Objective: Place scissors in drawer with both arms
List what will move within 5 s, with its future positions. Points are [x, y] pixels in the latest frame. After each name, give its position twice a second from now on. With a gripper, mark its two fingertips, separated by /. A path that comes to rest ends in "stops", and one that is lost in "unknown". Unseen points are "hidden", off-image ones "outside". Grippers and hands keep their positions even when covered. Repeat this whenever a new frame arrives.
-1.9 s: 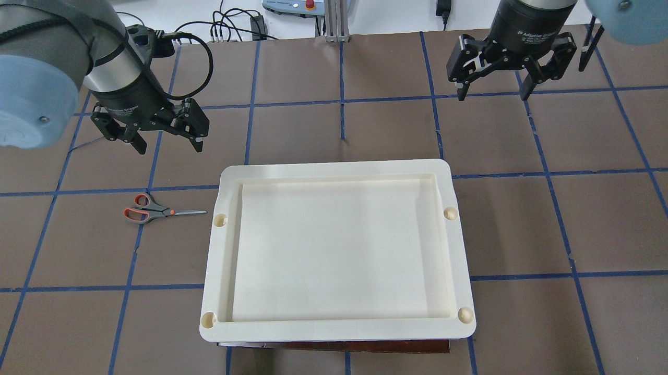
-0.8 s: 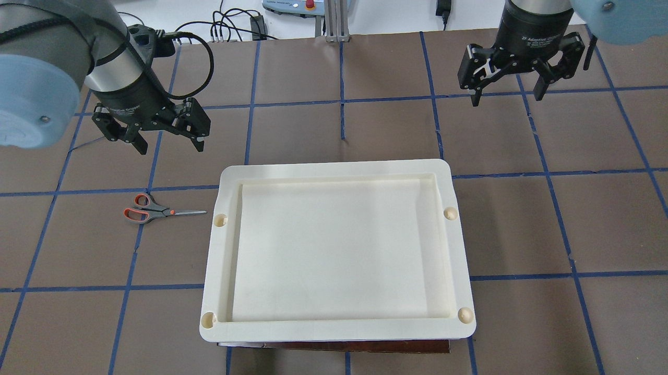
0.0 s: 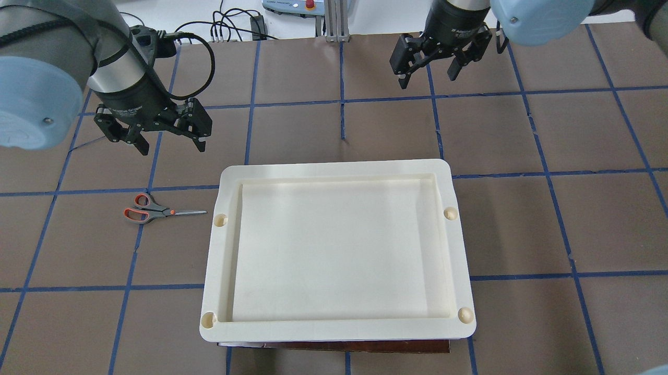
robot's left gripper: [150, 151]/[202, 148] [147, 153]/[198, 150] [140, 159]/[188, 156] [125, 172]/[169, 168] [130, 175]/[171, 170] [128, 184]/[166, 177] [140, 197]/[171, 178] [149, 208]/[174, 182] [155, 208]/[174, 181] [159, 212]/[177, 184] [164, 224]/[181, 196]
robot's right gripper: [405, 85]/[450, 78] [373, 94]/[410, 77] [354, 116]/[381, 92] [339, 120]/[363, 95] [350, 144]/[373, 119] [346, 153]/[368, 126] [342, 168]/[351, 137] [348, 175]/[350, 143] [350, 184]/[351, 155] [349, 188]/[350, 159] [350, 191]/[351, 162]

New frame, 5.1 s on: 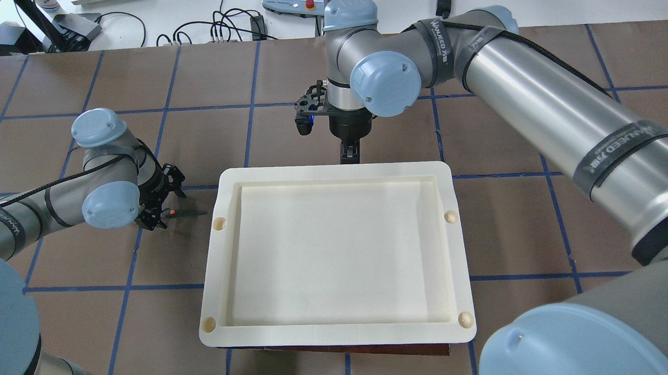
scissors with orange-grey handles: [158, 210] [158, 204] [158, 198] [154, 187] [142, 166] [131, 147] [125, 136] [125, 132] [125, 132] [122, 128] [121, 128]
robot's left gripper: [164, 225]/[181, 197] [168, 222]/[180, 201] [172, 214]/[178, 204] [165, 193]/[168, 188] [153, 175]/[156, 169] [144, 153]/[147, 147] [135, 140]/[139, 134] [137, 138]/[141, 132] [135, 139]/[140, 132] [132, 136]/[138, 129] [130, 135]/[136, 129]
robot's right gripper: [350, 191]/[351, 163] [348, 189]/[349, 161] [346, 187]/[347, 160] [346, 189]/[347, 161] [346, 189]/[347, 162] [346, 184]/[347, 156] [344, 176]/[345, 147] [346, 178]/[347, 150] [347, 178]/[348, 149] [347, 170]/[348, 141] [348, 162]/[349, 133]

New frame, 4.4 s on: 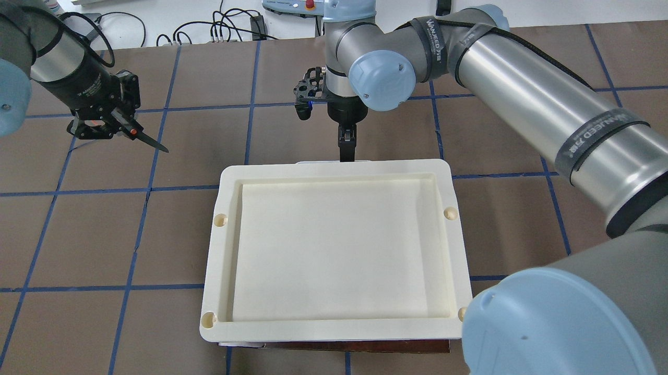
wooden drawer with white handle: [338, 218] [338, 212] [338, 206] [338, 200] [338, 195] [338, 189] [338, 184] stops
robot's right gripper: [347, 171]/[347, 143] [348, 164]/[349, 135] [346, 156]/[346, 126] [344, 152]/[345, 122] [344, 146]/[344, 115] [342, 138]/[343, 108] [343, 134]/[343, 103] [343, 128]/[343, 97] [342, 124]/[342, 93] [360, 109]/[362, 77] [402, 92]/[411, 57]

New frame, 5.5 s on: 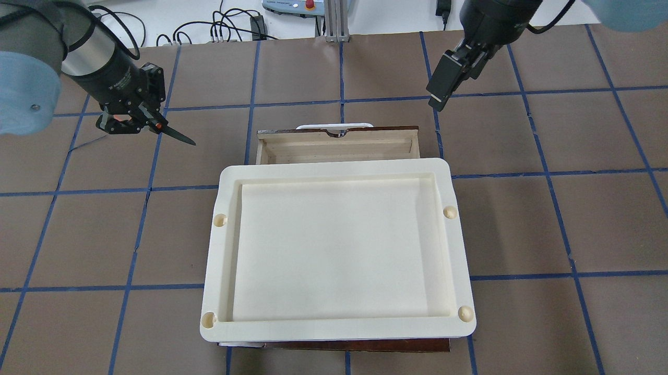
scissors with orange-grey handles: [147, 122] [192, 119] [236, 127] [250, 120] [270, 111] [288, 117] [300, 128] [307, 136] [314, 141] [318, 148] [321, 157]
robot's left gripper: [156, 131]/[162, 124] [210, 125]/[213, 118] [258, 132]/[260, 124] [269, 125]/[270, 117] [284, 114]/[285, 107] [311, 122]/[311, 115] [317, 134]/[316, 127] [324, 138]/[323, 132] [331, 141]/[329, 135] [337, 151]/[336, 145] [338, 161]/[337, 155]
robot's right gripper: [433, 106]/[466, 77] [467, 110]/[520, 94] [476, 111]/[534, 103] [476, 110]/[533, 105] [471, 92]/[528, 87] [470, 84]/[527, 79] stops

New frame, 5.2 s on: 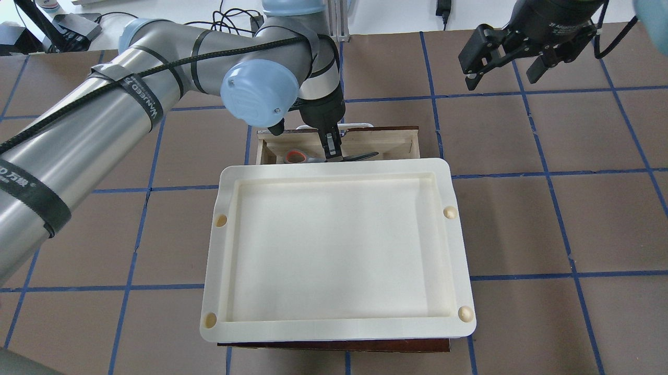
scissors with orange-grey handles: [323, 160] [324, 163] [325, 165] [326, 166] [327, 167] [330, 169] stops
robot's left gripper: [338, 165]/[336, 159] [338, 167]/[337, 162] [339, 169]/[338, 163] [341, 169]/[340, 163] [342, 172]/[341, 166] [344, 173]/[343, 167] [354, 178]/[351, 164] [354, 178]/[348, 147] [344, 168]/[340, 134] [307, 149]/[314, 113] [236, 122]/[268, 90]

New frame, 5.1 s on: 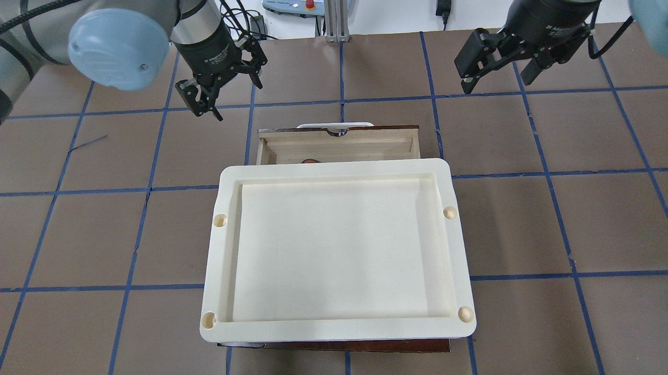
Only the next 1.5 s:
robot's left gripper: [225, 118]/[259, 88] [153, 105]/[202, 87] [109, 114]/[165, 97] [107, 125]/[164, 111]

